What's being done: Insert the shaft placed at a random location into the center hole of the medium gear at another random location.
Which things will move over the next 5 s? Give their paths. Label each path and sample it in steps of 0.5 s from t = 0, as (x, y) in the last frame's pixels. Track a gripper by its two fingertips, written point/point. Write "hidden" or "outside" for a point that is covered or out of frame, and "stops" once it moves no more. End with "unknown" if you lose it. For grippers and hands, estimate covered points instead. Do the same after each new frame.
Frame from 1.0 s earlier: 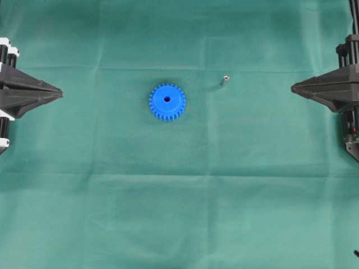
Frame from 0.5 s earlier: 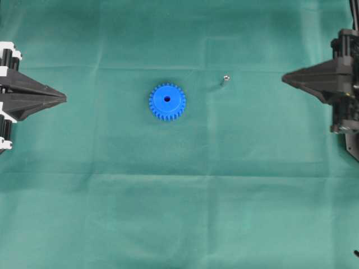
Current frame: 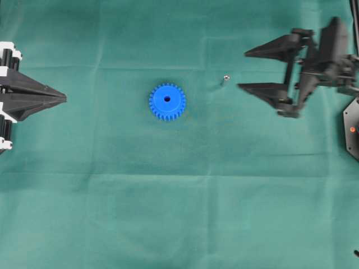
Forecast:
small metal shaft: (225, 81) (225, 81) (225, 81) (225, 80) (227, 77) (227, 71) (216, 74) (183, 86) (168, 93) (167, 95) (167, 97)
robot's right gripper: (235, 86)/(242, 51) (215, 89)/(223, 61) (217, 90)/(224, 65) (220, 79)/(221, 75) (222, 73)/(223, 68) (224, 68)/(225, 63) (214, 70)/(215, 65) (173, 84)/(174, 79) (161, 90)/(161, 85) (160, 93)/(161, 88) (159, 94)/(160, 89)

